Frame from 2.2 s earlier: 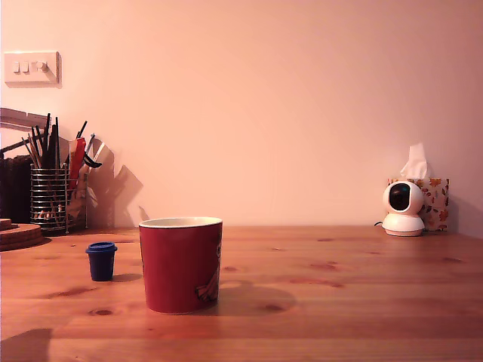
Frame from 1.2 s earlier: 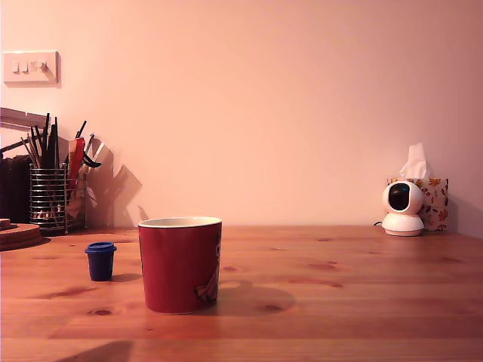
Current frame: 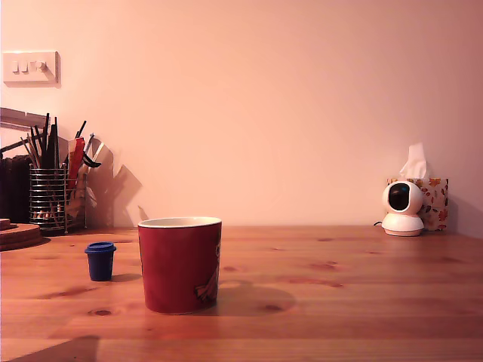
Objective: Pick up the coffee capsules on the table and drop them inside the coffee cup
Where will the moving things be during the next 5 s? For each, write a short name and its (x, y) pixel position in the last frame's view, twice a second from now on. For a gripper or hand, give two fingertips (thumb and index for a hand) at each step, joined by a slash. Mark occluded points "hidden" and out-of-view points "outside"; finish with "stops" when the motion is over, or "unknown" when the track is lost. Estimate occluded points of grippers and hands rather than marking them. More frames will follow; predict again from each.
gripper: outside outside outside/(24, 214) (2, 247)/(35, 248) (11, 269)/(44, 272) (50, 266)/(81, 268) (73, 271)/(102, 272) (87, 262)/(114, 264) (98, 268)/(124, 270) (107, 272)/(118, 273) (108, 273)/(120, 274)

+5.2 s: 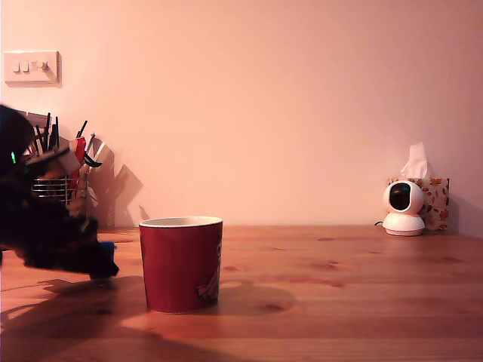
blue coffee capsule: (101, 259) (95, 224) (103, 189) (128, 177) (151, 166) (167, 170) (170, 198) (166, 202) hidden hidden hidden
gripper: (106, 274)/(117, 275) (101, 235)/(112, 234) (109, 206)/(119, 205) (141, 192)/(150, 190) (156, 183)/(165, 182) (171, 187)/(180, 185) (174, 215)/(183, 214) (169, 222)/(178, 222) (165, 220)/(184, 220) (167, 222)/(178, 222) (160, 165)/(160, 164)

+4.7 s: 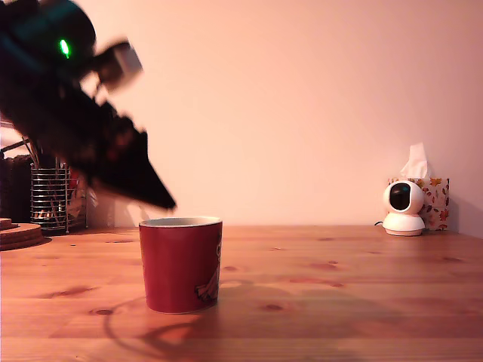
grey coffee capsule: hidden hidden hidden hidden (95, 277) (94, 261) (87, 261) stops
human hand: outside outside outside (147, 274)/(192, 258) (78, 271)/(112, 265) outside outside outside outside outside outside
gripper: (171, 208)/(175, 208) (138, 150)/(139, 150) (81, 138)/(81, 138) (26, 183)/(26, 182) outside outside outside outside outside outside/(5, 121) (2, 154)/(34, 135)

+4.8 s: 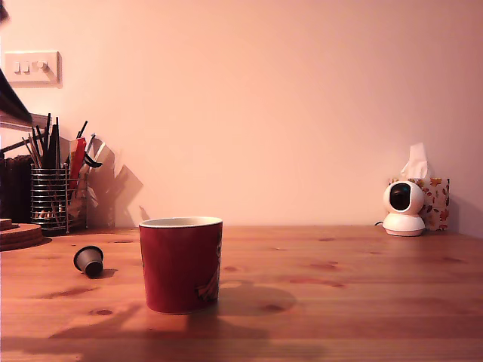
gripper: outside/(25, 116) (24, 191)/(56, 173) (49, 250)/(82, 234) (71, 269)/(115, 250) (72, 273)/(116, 257) (82, 251)/(124, 236) (83, 263)/(124, 249) (75, 259)/(116, 246) (72, 270)/(113, 258) (74, 269)/(115, 257) (72, 265)/(113, 254)

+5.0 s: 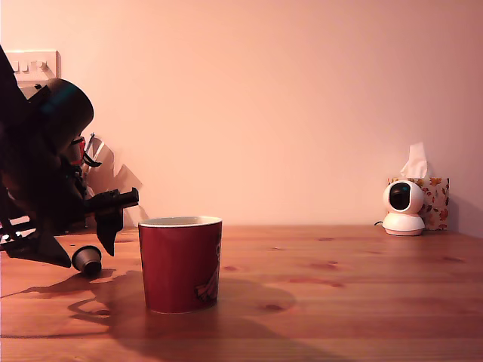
grey coffee capsule: (88, 261) (88, 261) (91, 260) (96, 260) (98, 255) (96, 243) (102, 226) (122, 213) (142, 210) (154, 210) (159, 210)
red coffee cup: (180, 264) (180, 264) (180, 264) (180, 264) (180, 264) (180, 264) (180, 264) (180, 264) (180, 264) (186, 265) (191, 265)
gripper: (72, 265)/(113, 254) (74, 272)/(109, 262) (82, 270)/(102, 265) (88, 270)/(106, 266) (89, 271)/(107, 267) (89, 242)/(105, 241) (87, 225)/(102, 226) (113, 216)/(126, 218) (134, 218)/(146, 220) (147, 218)/(159, 220) (152, 218)/(164, 221)

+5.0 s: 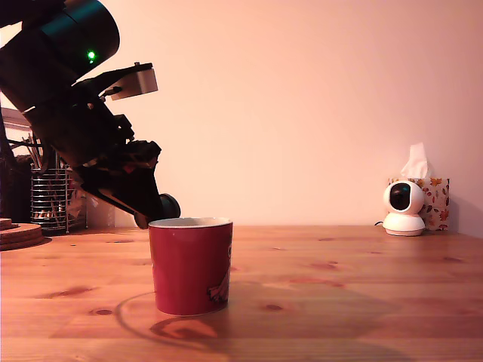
grey coffee capsule: (159, 210) (152, 176) (165, 171) (185, 182) (198, 189) (198, 194) hidden hidden hidden hidden hidden
gripper: (152, 218)/(164, 221) (145, 184)/(157, 186) (159, 176)/(170, 175) (186, 193)/(197, 192) (191, 205)/(202, 205) (191, 205)/(202, 205) (189, 206)/(204, 205) (182, 210)/(203, 210) (173, 174)/(182, 172) (140, 142)/(141, 142) (81, 111)/(81, 111)

